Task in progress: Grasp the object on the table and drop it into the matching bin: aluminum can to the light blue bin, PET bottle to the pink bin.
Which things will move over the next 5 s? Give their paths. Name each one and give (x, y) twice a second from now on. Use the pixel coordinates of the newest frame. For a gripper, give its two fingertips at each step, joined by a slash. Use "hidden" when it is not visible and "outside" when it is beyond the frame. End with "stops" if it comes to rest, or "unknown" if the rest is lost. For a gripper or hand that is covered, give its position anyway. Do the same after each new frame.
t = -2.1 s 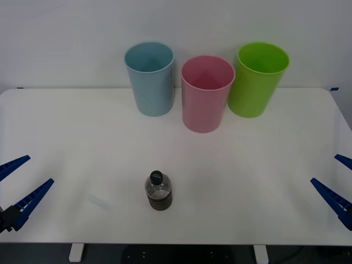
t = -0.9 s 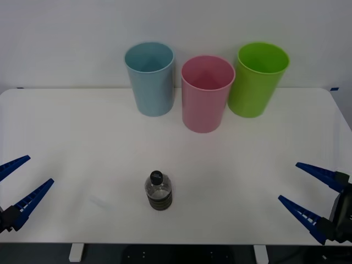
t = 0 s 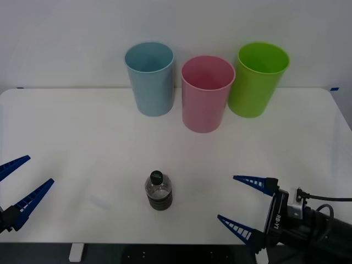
PET bottle with black cap: (159, 192) (159, 192) (159, 192) (159, 192) (159, 192) (159, 192) (158, 192) (157, 192) (157, 189) (171, 170) (189, 144)
robot's right gripper: (221, 215)/(235, 179) (200, 213)/(213, 179) (185, 212)/(198, 178) (171, 215)/(185, 181) (157, 212)/(172, 179) (145, 208)/(162, 176) (143, 206)/(159, 177) (148, 193)/(152, 187) (148, 191)/(151, 185) (161, 172)/(165, 167) (176, 144)/(181, 140)

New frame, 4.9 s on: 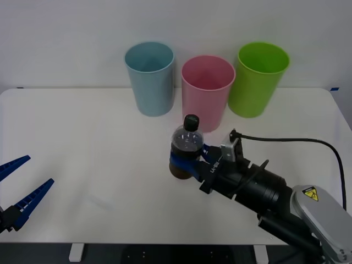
PET bottle with black cap: (186, 148) (207, 112) (222, 73) (231, 37) (224, 26) (216, 40) (212, 65) (209, 89) (208, 92) (207, 94) (206, 96)
robot's right gripper: (174, 148)/(178, 143) (192, 113)/(196, 108) (209, 68)/(214, 65) (219, 35)/(224, 32) (213, 26)/(218, 23) (202, 30)/(207, 28) (197, 35)/(209, 29) (192, 38)/(219, 25) (205, 49)/(232, 33) (228, 80)/(252, 57) (257, 122)/(279, 91)

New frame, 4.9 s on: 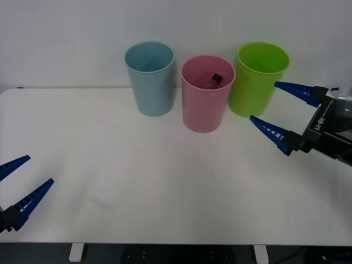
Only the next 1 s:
robot's right gripper: (254, 116)/(276, 86) (279, 154)/(298, 119) (294, 177)/(312, 143)

